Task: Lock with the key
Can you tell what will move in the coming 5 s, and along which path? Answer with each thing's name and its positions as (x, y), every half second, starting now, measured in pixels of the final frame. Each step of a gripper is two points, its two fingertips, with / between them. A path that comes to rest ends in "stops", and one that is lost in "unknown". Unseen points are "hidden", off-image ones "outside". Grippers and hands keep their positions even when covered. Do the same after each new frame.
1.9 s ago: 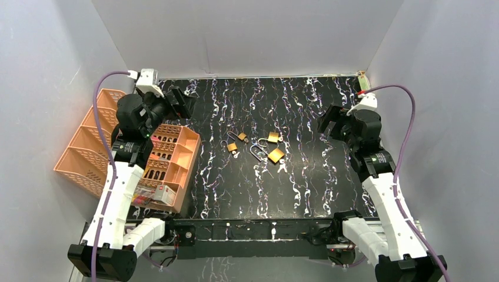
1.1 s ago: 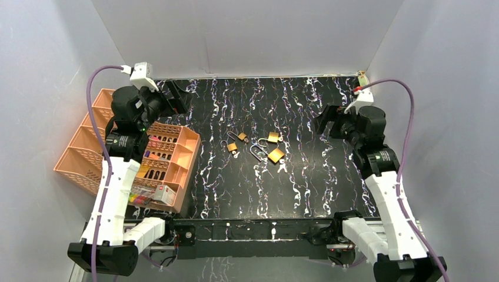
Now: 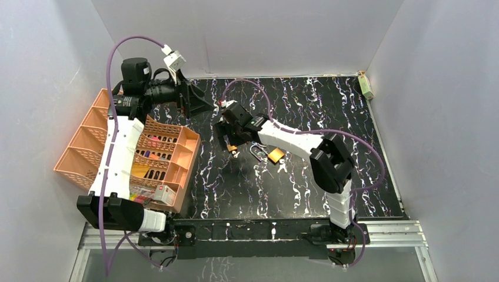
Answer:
small brass padlock: (231, 146) (231, 146) hidden hidden hidden hidden (232, 149) hidden hidden hidden (242, 131)
robot's left gripper: (204, 94)/(214, 107) (190, 90)/(208, 100) (185, 89)/(205, 95) (185, 86)/(204, 88) (184, 90)/(204, 92) (186, 96)/(206, 97) (189, 97)/(210, 99) (190, 99)/(210, 100) (224, 116)/(231, 122) (242, 127)/(242, 133) (242, 126)/(242, 132)
robot's right gripper: (222, 146)/(241, 140) (226, 150)/(241, 146) (221, 148)/(233, 144) (221, 150)/(238, 146) (226, 152)/(245, 152) (223, 151)/(242, 148) (221, 151)/(231, 146) (225, 158)/(230, 155) (241, 148)/(244, 146) (242, 136)/(244, 134) (242, 132)/(243, 129)

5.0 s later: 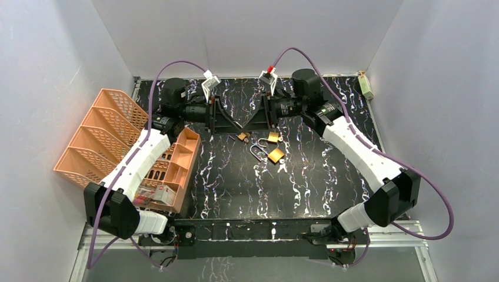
small brass padlock: (242, 131) (242, 129) (245, 102) (244, 99) (243, 99) (241, 100) (239, 104) (239, 108) (239, 109) (239, 110) (243, 107)
robot's left gripper: (241, 129)/(241, 131) (242, 129)/(242, 129) (242, 103)/(242, 103) (241, 102)/(241, 103) (241, 104)/(241, 104) (237, 97)/(239, 108) (230, 93)/(233, 109) (231, 104)/(231, 107) (231, 106)/(231, 107) (230, 104)/(230, 106) (221, 101)/(221, 107)
robot's right gripper: (243, 128)/(245, 126) (244, 129)/(247, 125) (258, 121)/(266, 106) (239, 113)/(245, 101) (241, 108)/(243, 102) (241, 106)/(242, 104) (240, 109)/(241, 106) (238, 115)/(238, 113) (238, 114)/(239, 108) (238, 107)/(238, 107) (249, 101)/(249, 101)

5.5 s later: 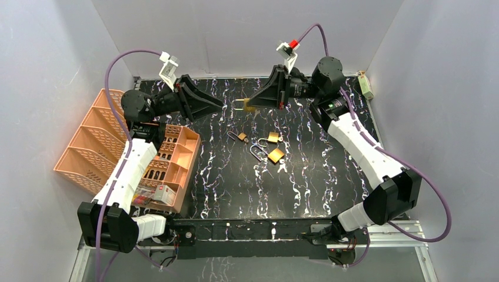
small brass padlock: (247, 105) (244, 105) (242, 105) (242, 104) (242, 100) (242, 97) (241, 95) (240, 91) (240, 92) (228, 89) (211, 82)
small silver key: hidden hidden hidden hidden hidden hidden hidden (252, 90) (252, 91) (265, 92) hidden
robot's left gripper: (223, 103)/(223, 107) (229, 105)/(229, 108) (231, 106)/(231, 106) (233, 105)/(233, 106) (237, 103)/(237, 103) (238, 98)/(239, 99) (242, 98)/(242, 99) (237, 92)/(237, 93) (237, 94)/(237, 95) (215, 88)/(216, 89) (206, 105)/(208, 105)
robot's right gripper: (246, 102)/(246, 102) (242, 102)/(241, 102) (241, 103)/(241, 103) (240, 101)/(240, 101) (239, 95)/(239, 95) (240, 92)/(240, 92) (236, 96)/(237, 91) (251, 99)/(252, 92) (249, 94)/(249, 89) (285, 91)/(285, 91) (264, 94)/(264, 94)

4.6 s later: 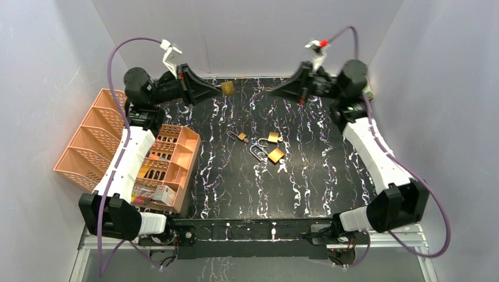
small brass padlock: (225, 89) (211, 82) hidden hidden hidden hidden hidden (214, 110) hidden hidden hidden
long-shackle brass padlock: (239, 136) (239, 136) (239, 136) (239, 136) (239, 136) (239, 136) (239, 136) (236, 138) (233, 141) (230, 134) (233, 127)
robot's left gripper: (222, 90)/(223, 91) (207, 100)/(209, 100) (206, 105)/(207, 106) (210, 112)/(212, 112) (207, 113)/(215, 114) (200, 96)/(221, 100) (224, 97)/(230, 110) (214, 87)/(227, 101) (210, 89)/(226, 97) (205, 89)/(222, 98) (222, 108)/(226, 127)
robot's right gripper: (269, 91)/(269, 91) (272, 93)/(272, 93) (234, 104)/(234, 104) (222, 109)/(222, 109) (217, 109)/(225, 109) (235, 116)/(247, 113) (236, 137)/(247, 130) (238, 141)/(247, 134) (235, 142)/(242, 136) (234, 143)/(237, 140) (237, 130)/(238, 128)

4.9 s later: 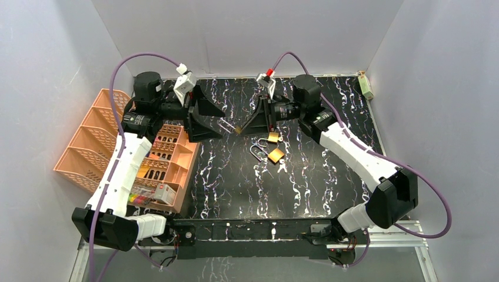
long-shackle brass padlock: (233, 128) (232, 124) (233, 103) (231, 87) (230, 78) (229, 77) (233, 78) (241, 81) (234, 85) (232, 83) (230, 81)
small silver key: hidden hidden (246, 107) (245, 89) (244, 79) (243, 79) hidden hidden hidden hidden hidden
robot's left gripper: (225, 114)/(223, 135) (222, 120)/(222, 121) (221, 96)/(221, 97) (217, 77)/(217, 78) (216, 75)/(216, 76) (216, 74)/(216, 75) (211, 74)/(216, 92) (217, 78)/(218, 87) (220, 82)/(220, 85) (220, 80)/(221, 89) (220, 83)/(221, 90)
robot's right gripper: (240, 132)/(240, 130) (239, 127)/(238, 126) (249, 103)/(253, 95) (248, 87)/(255, 69) (235, 82)/(238, 68) (228, 78)/(228, 77) (243, 74)/(243, 72) (242, 83)/(242, 81) (234, 87)/(234, 86) (232, 84)/(232, 83) (230, 82)/(230, 81)

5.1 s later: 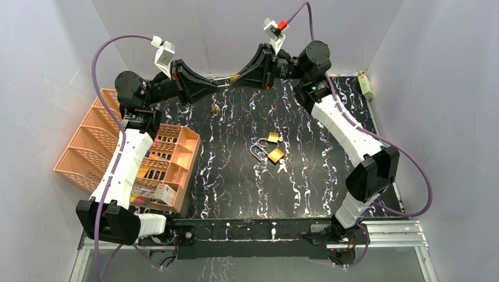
robot's left gripper: (221, 86)/(221, 87) (220, 86)/(220, 88) (219, 84)/(219, 85) (222, 81)/(222, 82) (231, 86)/(231, 87) (224, 79)/(224, 80) (224, 80)/(224, 81) (224, 82)/(224, 83) (220, 86)/(220, 87) (221, 100)/(222, 100) (225, 101)/(226, 101)
robot's right gripper: (230, 83)/(230, 81) (228, 85)/(227, 83) (222, 83)/(222, 81) (220, 79)/(219, 77) (223, 96)/(223, 88) (243, 91)/(244, 81) (240, 84)/(241, 72) (239, 77)/(239, 76) (268, 74)/(268, 74) (257, 88)/(257, 88) (252, 101)/(252, 101)

